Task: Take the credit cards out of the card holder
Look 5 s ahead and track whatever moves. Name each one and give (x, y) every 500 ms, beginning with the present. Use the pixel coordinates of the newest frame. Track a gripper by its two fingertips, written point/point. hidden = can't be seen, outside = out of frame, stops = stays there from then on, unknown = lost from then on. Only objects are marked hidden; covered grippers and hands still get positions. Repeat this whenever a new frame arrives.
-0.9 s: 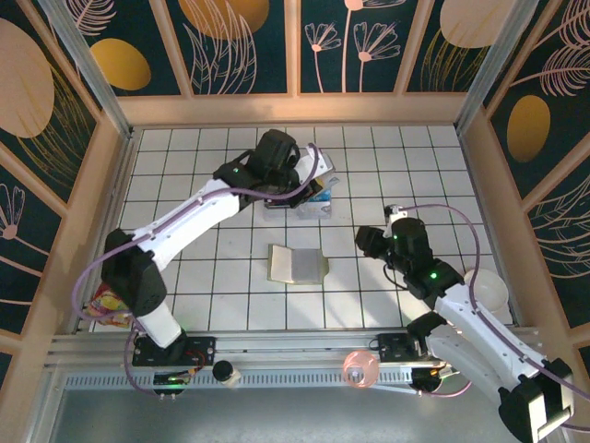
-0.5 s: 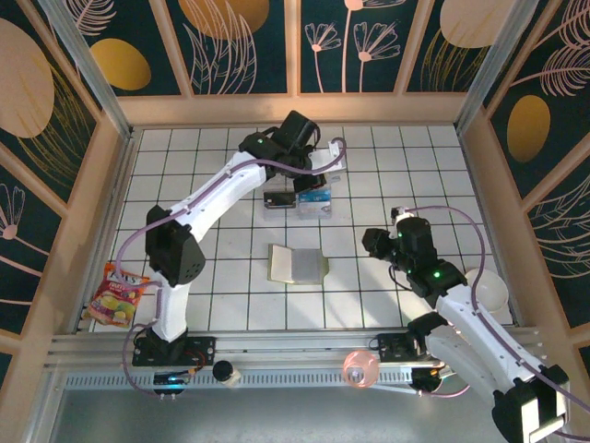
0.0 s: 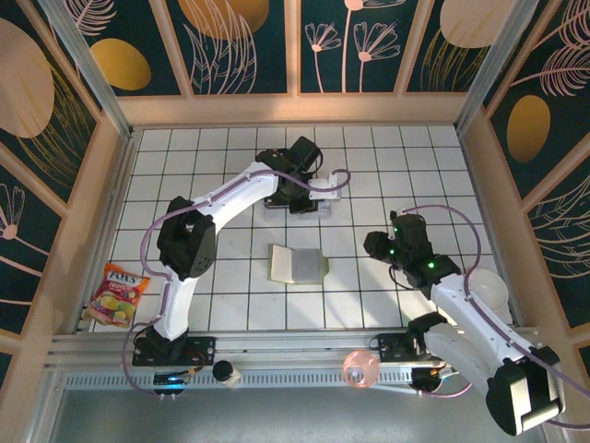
robot's left gripper: (315, 204)/(315, 205) (318, 199)/(318, 200) (317, 198)/(317, 198) (316, 201)/(316, 201) (315, 192)/(317, 201) (286, 133)/(311, 156) (205, 173)/(238, 171) (151, 201)/(182, 188) (149, 204)/(181, 193) stops
robot's right gripper: (369, 236)/(375, 238) (367, 235)/(372, 237) (367, 235)/(373, 236) (367, 234)/(373, 236) (365, 234)/(372, 236) (352, 227)/(373, 232) (351, 215)/(376, 221) (356, 206)/(382, 214) (366, 203)/(391, 215) (361, 188)/(392, 192) (405, 187)/(438, 196)

